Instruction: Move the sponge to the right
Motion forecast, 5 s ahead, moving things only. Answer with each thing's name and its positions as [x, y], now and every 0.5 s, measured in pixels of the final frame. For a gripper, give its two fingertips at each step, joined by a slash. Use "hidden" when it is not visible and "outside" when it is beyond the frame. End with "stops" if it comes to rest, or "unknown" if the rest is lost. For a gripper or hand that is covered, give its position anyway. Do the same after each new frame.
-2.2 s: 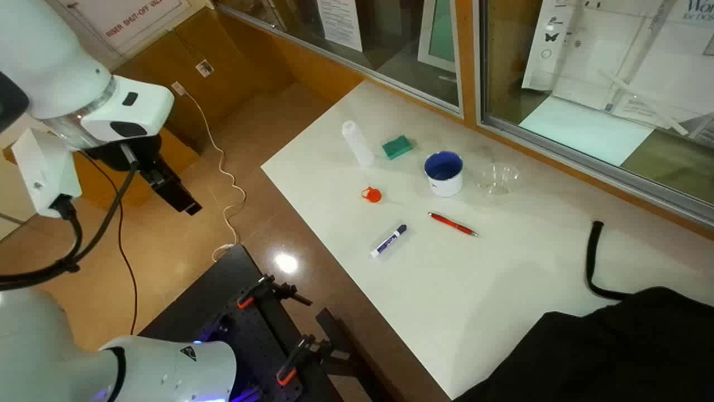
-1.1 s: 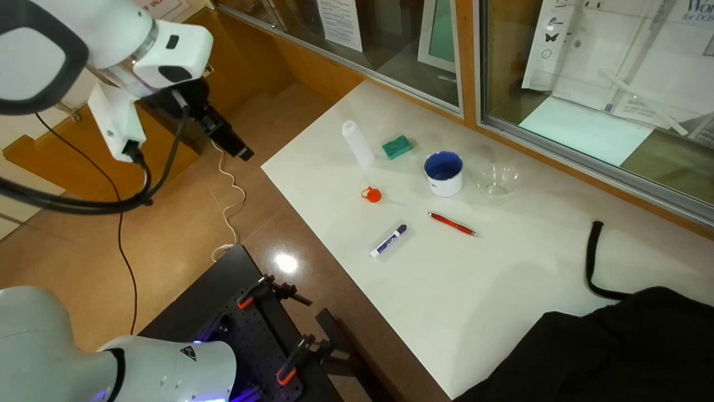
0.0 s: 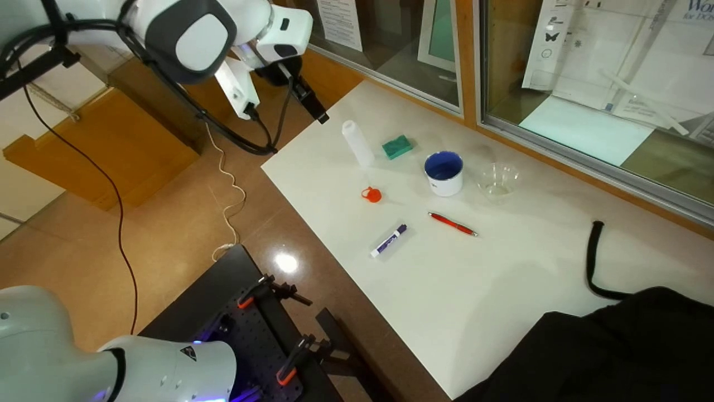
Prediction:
gripper: [326, 118]/[307, 96] [351, 122]/[338, 93] [377, 135]/[366, 108] [385, 146]/[377, 120] [393, 156]/[387, 131] [393, 155]/[387, 132] [402, 152]/[395, 130] [408, 155]/[402, 132] [409, 157]/[404, 141] [408, 148]/[407, 145] [412, 137]/[411, 135]

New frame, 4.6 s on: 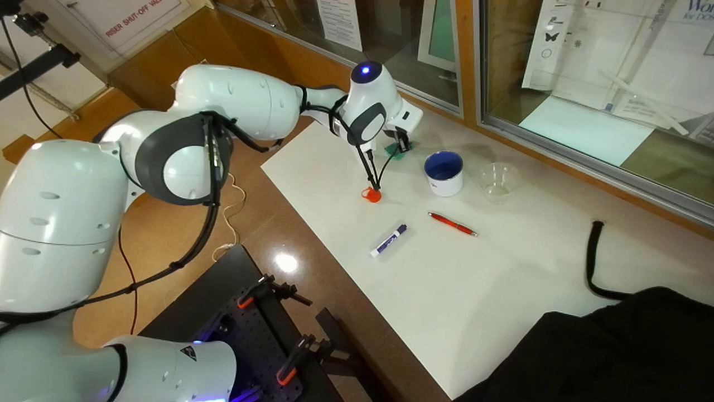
green sponge: [398, 148] [403, 137] [408, 128] [405, 153] [428, 163] [458, 209] [464, 240] [467, 253] [470, 264] [477, 287] [488, 318]
gripper: [408, 147]/[408, 145] [414, 132]/[414, 131] [420, 126]/[420, 124] [414, 150]/[414, 148] [434, 161]/[434, 159] [465, 212]/[466, 210] [469, 249]/[470, 248] [468, 254]/[470, 253] [471, 269]/[472, 268] [479, 290]/[481, 289] [490, 328]/[492, 327]

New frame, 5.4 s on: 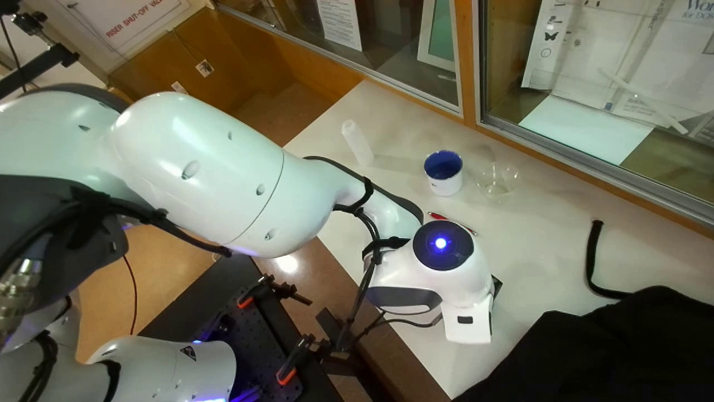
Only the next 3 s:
gripper: [481, 317]/[483, 316] [448, 285]/[449, 283] [431, 270]/[432, 268] [447, 294]/[448, 292] [459, 314]/[460, 313] [469, 281]/[471, 279] [483, 262]/[496, 249]

